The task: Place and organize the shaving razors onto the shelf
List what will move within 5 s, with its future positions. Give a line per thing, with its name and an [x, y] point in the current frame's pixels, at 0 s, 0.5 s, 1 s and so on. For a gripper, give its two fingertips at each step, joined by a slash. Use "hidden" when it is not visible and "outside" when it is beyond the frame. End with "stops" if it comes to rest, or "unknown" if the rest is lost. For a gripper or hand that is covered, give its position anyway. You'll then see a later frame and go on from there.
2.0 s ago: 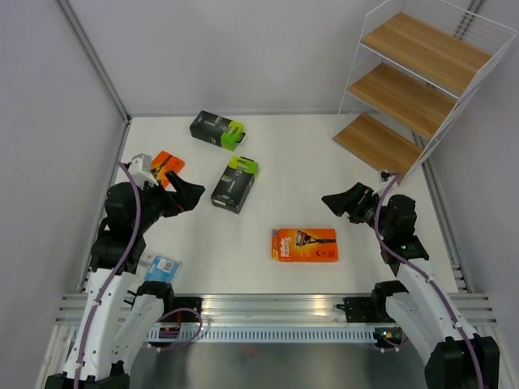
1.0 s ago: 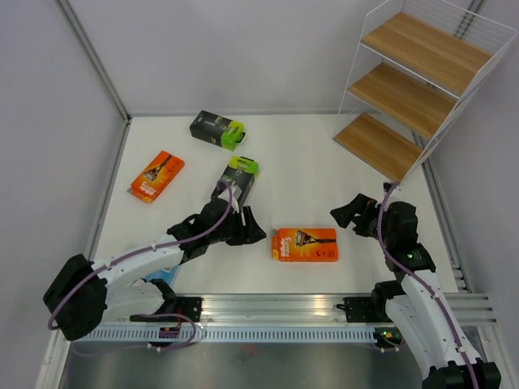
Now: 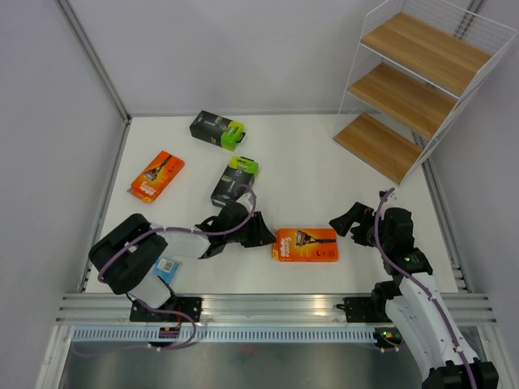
orange razor pack: [305, 245] [305, 246] [306, 224] [297, 191] [322, 165] [347, 139] [357, 131] [357, 136] stops
robot's left gripper: [269, 240]/[276, 239] [278, 239]/[278, 239] [283, 215]/[283, 215] [288, 184]/[288, 184] [321, 158]/[321, 158] [347, 133]/[347, 133] [347, 134]/[347, 134] [337, 141]/[337, 141] [339, 146]/[339, 146] [338, 148]/[338, 148] [321, 166]/[328, 153]
robot's right gripper: [330, 222]/[350, 229] [330, 222]/[349, 229] [328, 219]/[346, 225] [341, 213]/[359, 223] [344, 224]/[361, 234] [345, 231]/[364, 240] [343, 231]/[362, 240] [362, 207]/[384, 218] [371, 178]/[398, 190] [368, 174]/[395, 186] [364, 178]/[391, 190]

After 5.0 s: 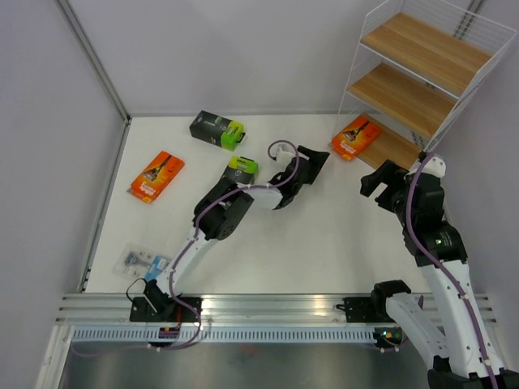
orange razor pack: [157, 176] [157, 176] [157, 176] [157, 176] [157, 176] [158, 176] [160, 174] [166, 160] [226, 130] [310, 154] [370, 150]
robot's left gripper: [320, 166]/[328, 153] [255, 149]/[266, 137] [161, 184]/[170, 166] [137, 201]/[141, 184] [139, 202]/[141, 193] [139, 199]/[140, 193] [142, 192]/[142, 192] [146, 163]/[146, 163] [209, 126]/[209, 126] [304, 145]/[304, 145] [368, 144]/[368, 144]
robot's right gripper: [364, 178]/[391, 191] [351, 192]/[376, 202] [341, 195]/[364, 204] [335, 192]/[357, 201] [330, 186]/[352, 196] [330, 186]/[352, 196] [330, 184]/[352, 194] [333, 189]/[353, 201] [348, 204]/[368, 220] [392, 179]/[415, 199] [398, 184]/[425, 203]

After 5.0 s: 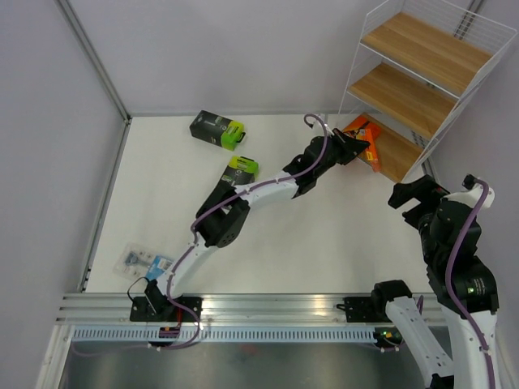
orange razor pack: [369, 150] [386, 152] [389, 160] [386, 161] [388, 164] [387, 165] [389, 165] [391, 163] [394, 161] [400, 157] [402, 156]
robot's left gripper: [368, 144]/[368, 144] [370, 150]/[370, 150] [373, 170]/[373, 170] [368, 171]/[368, 171] [370, 182]/[372, 174] [328, 185]/[333, 170] [283, 179]/[294, 169] [247, 185]/[266, 183] [239, 188]/[258, 186] [244, 182]/[263, 181] [227, 179]/[250, 175]
robot's right gripper: [398, 184]/[425, 203] [400, 187]/[428, 205] [391, 186]/[419, 203] [381, 189]/[408, 205] [377, 190]/[404, 206] [368, 176]/[398, 186] [355, 175]/[363, 176] [359, 192]/[359, 192] [367, 181]/[367, 181] [378, 175]/[386, 171] [351, 169]/[370, 160]

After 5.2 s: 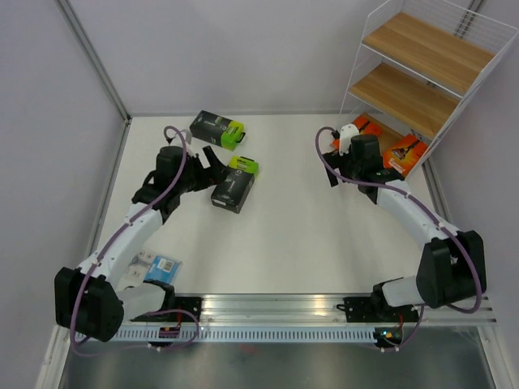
black and green razor box: [234, 185] [234, 185] [237, 185] [249, 186] [257, 188] [255, 188] [255, 188] [255, 188] [265, 201] [297, 223] [309, 228]
robot's left gripper: [207, 178]/[229, 171] [202, 187]/[221, 178] [218, 190]/[235, 182] [243, 203]/[256, 199] [237, 189]/[255, 184] [223, 155]/[241, 152] [235, 152]/[250, 150] [240, 165]/[253, 162] [243, 186]/[256, 185] [269, 224]/[282, 225] [272, 233]/[284, 232]
robot's right gripper: [332, 173]/[358, 163] [295, 192]/[317, 194] [291, 185]/[310, 193] [289, 192]/[308, 201] [279, 183]/[299, 189] [273, 195]/[291, 206] [269, 196]/[284, 210] [265, 195]/[280, 210] [274, 200]/[290, 213] [308, 208]/[327, 219] [319, 220]/[341, 229]

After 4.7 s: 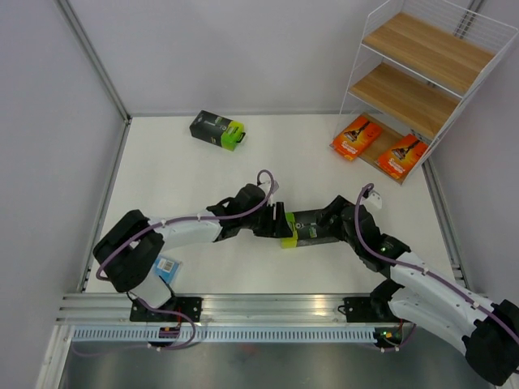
robot's left gripper: [278, 233]/[292, 234] [271, 231]/[281, 230] [272, 230]/[279, 229] [281, 228]/[285, 227] [283, 226]/[283, 226] [278, 220]/[278, 220] [281, 228]/[281, 228] [287, 235]/[287, 235] [296, 247]/[296, 247] [303, 248]/[303, 248] [299, 248]/[304, 247]
robot's right gripper: [316, 213]/[335, 224] [317, 219]/[341, 227] [317, 226]/[340, 235] [312, 231]/[333, 240] [313, 226]/[329, 240] [311, 230]/[320, 246] [306, 227]/[312, 244] [305, 229]/[310, 248] [306, 229]/[309, 249] [308, 232]/[311, 251] [310, 234]/[313, 245]

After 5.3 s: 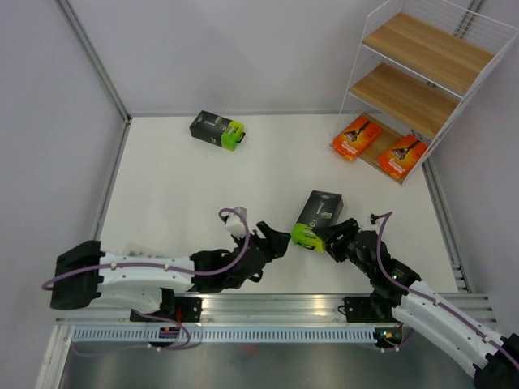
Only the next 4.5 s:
black and green razor box: [317, 220] [318, 166] [332, 118] [355, 103] [369, 93] [380, 86] [386, 88] [382, 86] [378, 85] [377, 88]
robot's left gripper: [272, 239]/[289, 233] [223, 219]/[242, 209] [219, 216]/[239, 207] [221, 207]/[241, 200] [219, 204]/[240, 197] [218, 202]/[239, 196] [217, 202]/[238, 195] [218, 201]/[238, 194] stops
robot's right gripper: [314, 230]/[319, 240] [308, 188]/[317, 197] [325, 126]/[331, 137] [352, 108]/[356, 121] [362, 99]/[364, 112] [370, 89]/[371, 102] [375, 92]/[376, 105] [381, 77]/[381, 98] [382, 82]/[382, 103] [370, 94]/[379, 113]

